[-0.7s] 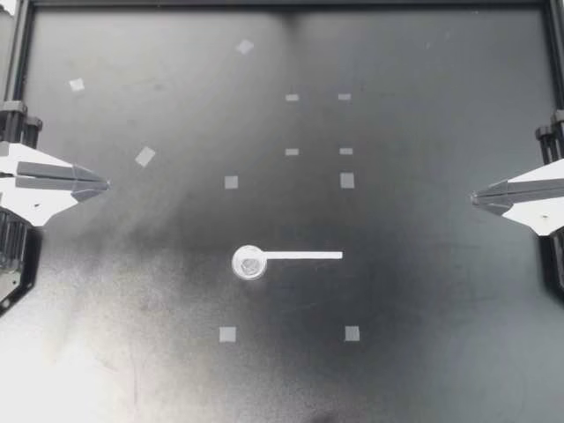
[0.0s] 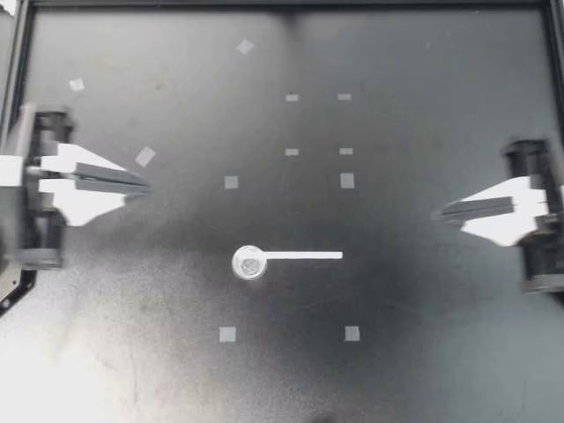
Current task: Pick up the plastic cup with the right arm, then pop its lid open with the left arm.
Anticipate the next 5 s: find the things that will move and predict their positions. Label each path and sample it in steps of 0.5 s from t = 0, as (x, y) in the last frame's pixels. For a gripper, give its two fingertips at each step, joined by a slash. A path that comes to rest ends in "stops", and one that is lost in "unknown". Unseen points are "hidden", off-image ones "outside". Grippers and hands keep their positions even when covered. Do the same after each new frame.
clear plastic cup: (249, 263) (249, 263) (249, 263) (249, 263) (249, 263) (251, 267) (254, 272) (253, 281) (258, 280) (280, 267) (279, 239)
clear plastic lid: (249, 262) (249, 262) (249, 262) (249, 262) (249, 262) (247, 267) (245, 274) (244, 281) (251, 280) (277, 266) (279, 237)
left gripper: (151, 185)/(150, 191) (209, 216)/(209, 221) (230, 236)/(229, 241) (239, 251)/(237, 255) (242, 260)/(240, 264) (242, 263)/(240, 267) (241, 263)/(240, 269) (242, 263)/(240, 268) (232, 252)/(231, 257) (198, 214)/(195, 221) (227, 214)/(220, 228)
right gripper: (434, 213)/(434, 219) (337, 221)/(343, 254) (296, 234)/(298, 270) (271, 247)/(269, 281) (263, 250)/(261, 286) (259, 253)/(257, 291) (255, 256)/(254, 297) (254, 267)/(256, 296) (258, 266)/(261, 295) (275, 251)/(280, 285) (274, 221)/(276, 255)

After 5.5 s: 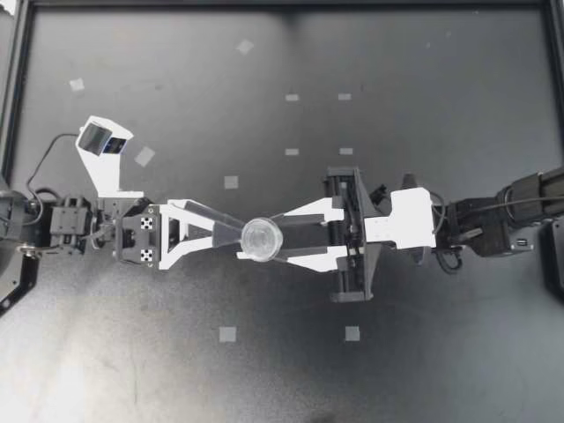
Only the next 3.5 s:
clear plastic cup: (262, 241) (266, 242) (267, 238) (275, 239) (278, 244) stops
clear plastic lid: (260, 239) (274, 275) (304, 347) (327, 378) stops
left gripper: (250, 229)/(244, 235) (252, 230)/(244, 238) (249, 227)/(242, 252) (246, 220)/(242, 267) stops
right gripper: (259, 223)/(261, 256) (262, 225)/(264, 259) (263, 223)/(264, 257) (269, 225)/(268, 262) (271, 231)/(270, 268) stops

